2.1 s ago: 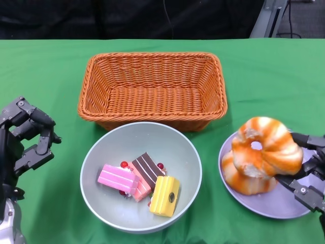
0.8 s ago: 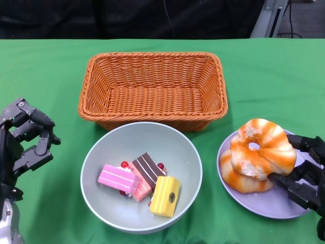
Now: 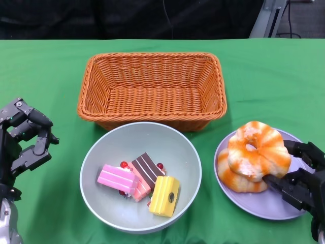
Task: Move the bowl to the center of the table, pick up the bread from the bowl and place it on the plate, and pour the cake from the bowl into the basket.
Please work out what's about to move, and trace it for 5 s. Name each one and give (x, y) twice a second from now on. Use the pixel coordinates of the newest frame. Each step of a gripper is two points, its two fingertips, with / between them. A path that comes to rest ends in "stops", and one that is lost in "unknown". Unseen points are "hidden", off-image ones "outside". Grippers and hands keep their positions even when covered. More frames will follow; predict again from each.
ring-shaped bread: (259, 151) (258, 148) (255, 148) (250, 148) (245, 149) stops
round striped bread: (245, 170) (243, 167) (241, 165) (238, 165) stops
lavender plate: (268, 173) (266, 170) (263, 168) (259, 167) (257, 166) stops
left gripper: (47, 127)/(58, 141) (46, 127)/(57, 142) (45, 128)/(56, 142) (45, 128)/(56, 142) (45, 128)/(56, 142) (45, 128)/(55, 142) (45, 128)/(55, 143) (45, 128)/(55, 143) (44, 128)/(55, 143) (44, 128)/(55, 143) (59, 140)/(70, 138)
right gripper: (264, 178)/(278, 143) (262, 176)/(278, 140) (260, 176)/(276, 138) (257, 176)/(273, 138) (255, 176)/(270, 137) (254, 175)/(268, 137) (256, 177)/(269, 137) (258, 179)/(271, 138) (249, 169)/(258, 127) (237, 153)/(237, 122) (233, 141)/(224, 131)

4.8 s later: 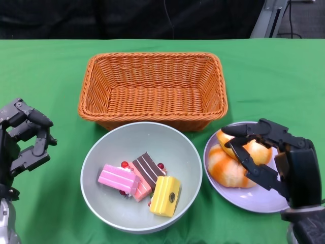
pale blue bowl: (141, 177) (141, 177) (141, 177) (141, 177) (141, 177) (141, 177) (138, 179) (134, 173) (130, 170) (121, 171) (116, 163)
bright pink cake slice: (118, 179) (118, 179) (118, 179) (118, 179) (118, 179) (118, 179) (120, 180) (119, 174) (115, 173) (106, 175) (102, 169)
salmon pink cake slice: (136, 182) (136, 182) (136, 182) (136, 182) (136, 182) (136, 182) (137, 183) (137, 176) (132, 175) (124, 179) (121, 173)
chocolate cake slice: (149, 171) (149, 171) (149, 171) (149, 171) (149, 171) (149, 171) (152, 172) (151, 165) (146, 164) (136, 167) (133, 159)
yellow cake slice: (165, 196) (165, 196) (165, 196) (165, 196) (165, 196) (165, 196) (162, 200) (161, 192) (157, 189) (149, 188) (146, 178)
left gripper: (45, 128)/(56, 143) (80, 160)/(89, 131) (62, 209)/(92, 149) (79, 222)/(109, 191) (88, 228)/(120, 201) (96, 234)/(129, 209) (101, 235)/(130, 209) (111, 230)/(135, 208) (111, 226)/(128, 214) (101, 227)/(114, 214) (96, 223)/(105, 204)
right gripper: (231, 144)/(222, 130) (235, 138)/(227, 134) (234, 138)/(226, 134) (233, 136)/(227, 132) (231, 137)/(225, 133) (229, 138)/(223, 134) (227, 139)/(222, 135) (226, 140)/(221, 136) (226, 140)/(221, 136) (226, 141)/(221, 136) (224, 144)/(219, 140)

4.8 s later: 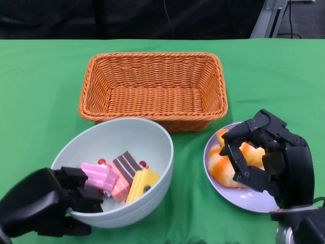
pale blue bowl: (113, 172) (120, 149) (128, 123) (135, 95) (143, 72) (157, 64) (170, 67) (172, 70) (175, 66) (174, 55) (170, 43)
bright pink cake slice: (99, 177) (107, 156) (113, 132) (120, 107) (128, 86) (141, 76) hidden hidden hidden hidden hidden
salmon pink cake slice: (117, 182) (127, 160) (134, 134) (140, 108) (147, 85) (156, 78) hidden hidden hidden hidden hidden
chocolate cake slice: (129, 169) (139, 144) (145, 119) (151, 94) (157, 73) (166, 66) hidden hidden hidden hidden hidden
yellow cake slice: (142, 188) (152, 164) (159, 136) (165, 108) (170, 85) hidden hidden hidden hidden hidden hidden
left gripper: (91, 230)/(103, 210) (102, 211)/(109, 193) (112, 185)/(116, 164) (121, 158)/(124, 132) (131, 133)/(132, 102) (143, 121)/(143, 84) (152, 118)/(148, 68) (149, 117)/(147, 62) (151, 113)/(147, 57) (154, 102)/(145, 47) (156, 81)/(141, 30)
right gripper: (227, 141)/(222, 137) (220, 149)/(216, 144) (215, 157)/(210, 152) (210, 165)/(204, 160) (205, 172)/(199, 167) (202, 173)/(196, 169) (198, 175)/(192, 170) (196, 176)/(191, 171) (193, 176)/(189, 172) (191, 176)/(188, 171) (190, 176)/(187, 172)

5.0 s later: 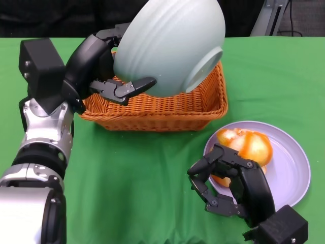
pale blue bowl: (170, 43) (169, 45) (169, 47) (170, 45) (169, 43) (168, 44) (167, 43) (166, 40) (165, 37) (167, 35) (169, 37)
left gripper: (156, 81)/(141, 30) (155, 76)/(137, 33) (154, 72)/(135, 35) (153, 69)/(134, 35) (152, 65)/(131, 33) (150, 64)/(129, 34) (147, 60)/(126, 34) (146, 55)/(124, 32) (144, 50)/(121, 31) (150, 60)/(128, 28) (154, 76)/(138, 29)

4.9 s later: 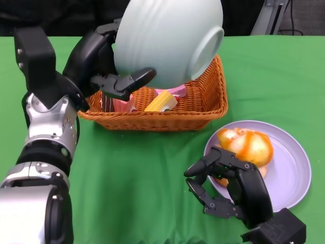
pale blue bowl: (169, 34) (167, 49) (144, 52) (130, 56) (120, 83) (104, 112) (96, 136) (102, 161) (110, 186) (114, 186) (124, 178)
left gripper: (155, 72)/(136, 25) (147, 95)/(144, 43) (130, 106)/(124, 63) (118, 117)/(119, 91) (107, 147)/(113, 136) (95, 176)/(102, 171) (84, 200)/(92, 196) (80, 220)/(89, 217) (77, 240)/(88, 238) (88, 243)/(98, 240) (104, 235)/(114, 231)
right gripper: (186, 179)/(184, 174) (186, 179)/(184, 174) (191, 174)/(186, 169) (196, 164)/(190, 159) (202, 157)/(195, 152) (205, 150)/(199, 145) (205, 148)/(200, 143) (205, 151)/(199, 146) (204, 156)/(198, 151) (205, 159)/(199, 154) (206, 162)/(199, 156)

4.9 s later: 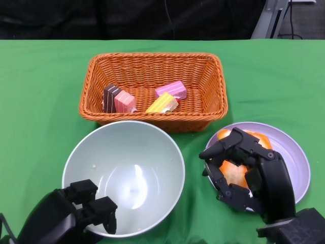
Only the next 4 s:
pale blue bowl: (123, 179) (126, 173) (124, 168) (126, 167) (128, 167) stops
left gripper: (103, 236)/(112, 232) (109, 230)/(121, 225) (105, 237)/(133, 206) (109, 243)/(137, 178) (105, 204)/(126, 159) (99, 166)/(117, 161) (108, 176)/(119, 187) (112, 190)/(125, 206) (117, 191)/(130, 207)
right gripper: (206, 162)/(199, 156) (205, 162)/(198, 157) (203, 163)/(196, 158) (202, 163)/(195, 158) (202, 164)/(195, 159) (202, 166)/(195, 161) (202, 176)/(196, 171) (201, 187)/(195, 183) (199, 188)/(194, 185)

